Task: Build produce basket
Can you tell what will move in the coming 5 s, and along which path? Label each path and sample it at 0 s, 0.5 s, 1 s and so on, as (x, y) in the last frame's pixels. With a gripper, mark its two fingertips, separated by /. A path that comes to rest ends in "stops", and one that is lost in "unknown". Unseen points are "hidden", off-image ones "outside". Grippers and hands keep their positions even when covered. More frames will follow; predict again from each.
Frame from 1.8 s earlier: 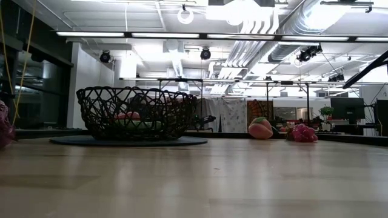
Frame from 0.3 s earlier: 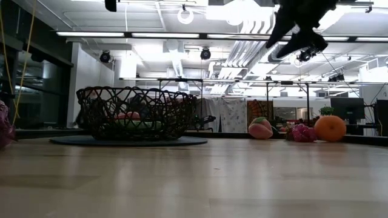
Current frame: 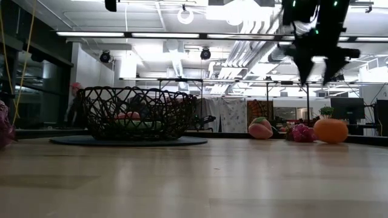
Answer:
orange: (330, 131) (328, 129) (331, 132) (332, 133) (332, 133) (331, 133) (331, 133) (326, 133) (311, 133) (302, 132) (296, 132)
robot's right gripper: (306, 88)/(326, 86) (308, 109)/(329, 105) (313, 114)/(329, 112) (316, 114)/(334, 112) (316, 114)/(334, 111) (318, 113)/(336, 111) (321, 115)/(341, 110) (341, 147)/(367, 140) (315, 123)/(337, 121) (294, 126)/(319, 126) (283, 132)/(309, 131)

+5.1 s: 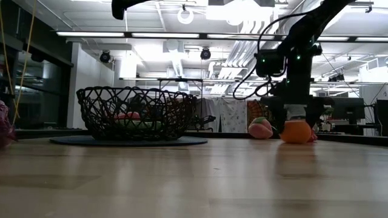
orange: (295, 131) (270, 83) (245, 35) (229, 4) (189, 35) (169, 73) (160, 103) (162, 108) (160, 120) stops
robot's right gripper: (282, 135)/(308, 134) (282, 134)/(307, 133) (238, 46)/(250, 61) outside/(227, 12) (180, 19)/(189, 40) (144, 82)/(157, 92) (151, 104)/(168, 108) (151, 104)/(169, 109) (161, 86)/(177, 92) (212, 69)/(220, 77) (233, 5)/(238, 34)

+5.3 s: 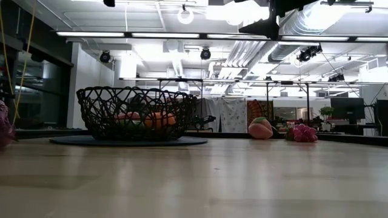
green lime: hidden hidden hidden hidden hidden hidden hidden (5, 56) (115, 12) (135, 25) (126, 55)
robot's left gripper: outside (139, 4)/outside (39, 50)/(59, 30) outside outside/(3, 94) outside outside outside/(4, 71) outside outside (141, 16)/(145, 3)
robot's right gripper: (235, 3)/(239, 31) (235, 4)/(239, 32) (238, 12)/(242, 39) (241, 18)/(246, 44) (242, 21)/(248, 47) (243, 22)/(249, 48) (243, 23)/(249, 49) (243, 26)/(250, 50) (243, 26)/(250, 50) (241, 22)/(248, 47) (239, 19)/(246, 44)

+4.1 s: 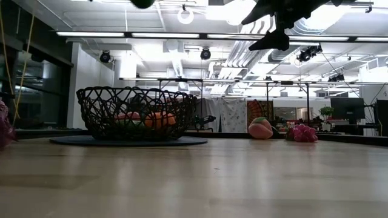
green lime: (142, 1) (133, 31) (124, 61) (115, 91) (108, 114) (113, 119) stops
robot's left gripper: outside (140, 2)/outside (138, 24)/(142, 13) (107, 84)/(118, 81) (106, 94)/(119, 92) (140, 48)/(151, 35) outside outside outside stops
robot's right gripper: (242, 25)/(249, 50) (239, 20)/(246, 45) (239, 20)/(246, 45) (239, 21)/(246, 45) (239, 21)/(247, 46) (239, 21)/(246, 45) (237, 17)/(244, 41) (235, 8)/(241, 35) (240, 4)/(245, 38) outside outside

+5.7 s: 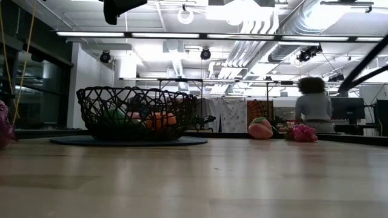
red dragon fruit: hidden hidden hidden (217, 29) (205, 16) (186, 36) (171, 80) (169, 101) (166, 107) (164, 110) (164, 110)
robot's left gripper: (145, 0)/outside (145, 1)/outside (145, 1)/outside (146, 0)/outside (145, 2)/outside outside outside outside stops
robot's right gripper: outside outside (381, 38)/(381, 62) (205, 11)/(209, 31) outside/(201, 16) (181, 16)/(187, 29) (155, 73)/(163, 76) (157, 99)/(166, 101) (155, 103)/(167, 106) (160, 71)/(170, 81) (208, 44)/(215, 63)

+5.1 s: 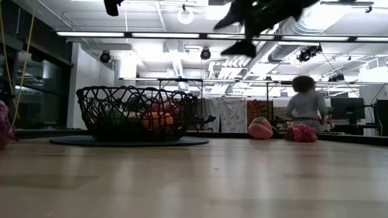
pink peach with green leaf: (261, 128) (261, 128) (261, 128) (261, 128) (261, 128) (259, 128) (256, 128) (254, 128) (254, 127) (242, 93) (207, 7)
robot's right gripper: (214, 32)/(221, 55) outside/(231, 28) (231, 32)/(243, 53) (249, 106)/(269, 109) (251, 120)/(270, 120) (250, 121)/(270, 121) (249, 131)/(270, 131) (243, 129)/(265, 131) (243, 134)/(263, 135) (240, 107)/(255, 110) outside/(206, 19)

